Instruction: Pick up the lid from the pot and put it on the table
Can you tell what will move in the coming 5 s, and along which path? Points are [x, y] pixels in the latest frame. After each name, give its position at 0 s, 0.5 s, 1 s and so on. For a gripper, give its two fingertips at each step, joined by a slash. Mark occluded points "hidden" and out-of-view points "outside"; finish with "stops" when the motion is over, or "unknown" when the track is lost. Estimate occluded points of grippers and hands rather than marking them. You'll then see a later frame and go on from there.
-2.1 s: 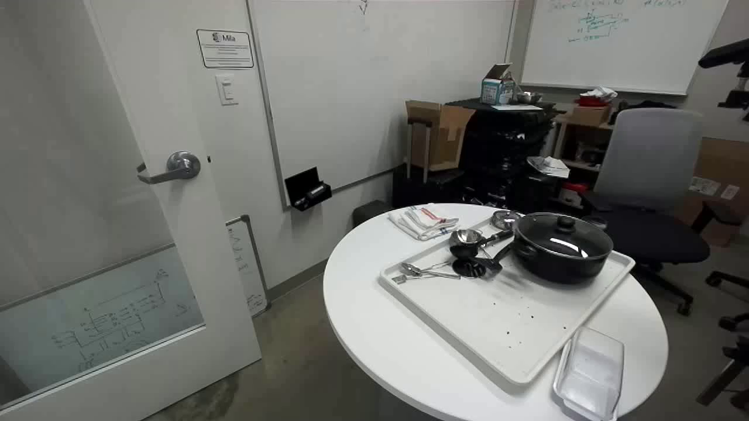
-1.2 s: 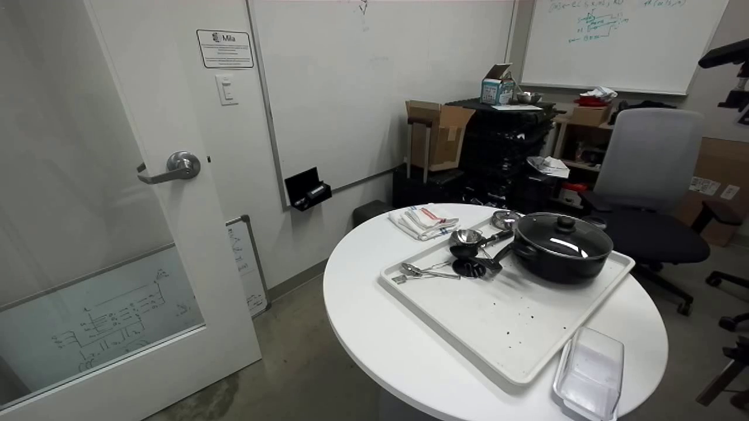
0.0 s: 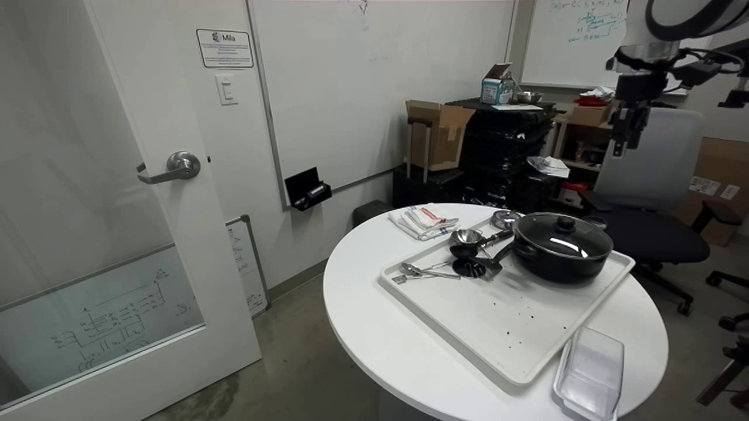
gripper: [631, 148]/[618, 158] [605, 161]/[589, 169] [588, 176]/[571, 183] [575, 191]/[558, 198] [572, 207]/[555, 214] [573, 217]/[556, 225] [570, 222]/[559, 228] [569, 223]/[560, 227] [568, 219]/[559, 224] [568, 211]/[560, 215] [565, 210]/[557, 214]

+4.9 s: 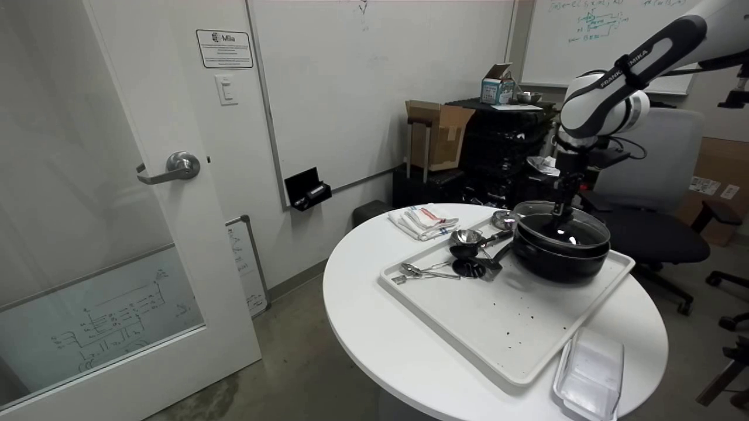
glass lid with black knob: [562, 223] [554, 229] [546, 235] [540, 245] [540, 264] [542, 281] [550, 291] [558, 296] [562, 292] [557, 294] [548, 298]
gripper: [566, 210]/[558, 215] [556, 207]/[550, 212] [545, 211]/[542, 219] [537, 224]/[538, 235] [534, 244]/[538, 257] [533, 257]/[539, 271] [540, 268]/[546, 283] [550, 274]/[556, 288] [552, 269]/[558, 282] [551, 270]/[556, 283] [539, 286]/[544, 300]

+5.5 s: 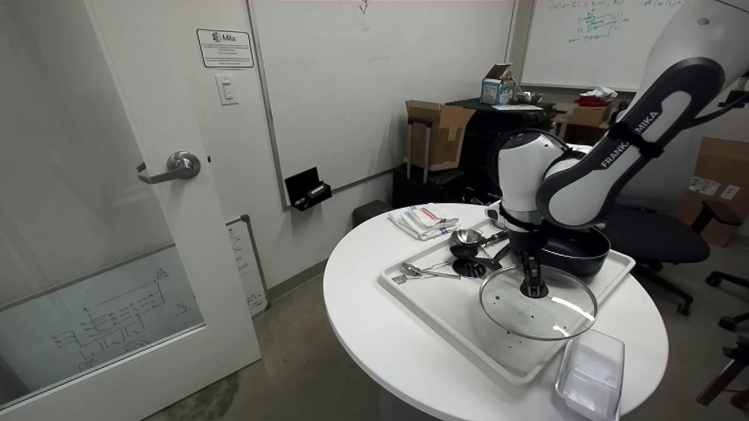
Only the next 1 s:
glass lid with black knob: [538, 302] [528, 307] [516, 309]
gripper: [529, 281]/[533, 294] [522, 287]/[525, 300] [510, 288]/[512, 301]

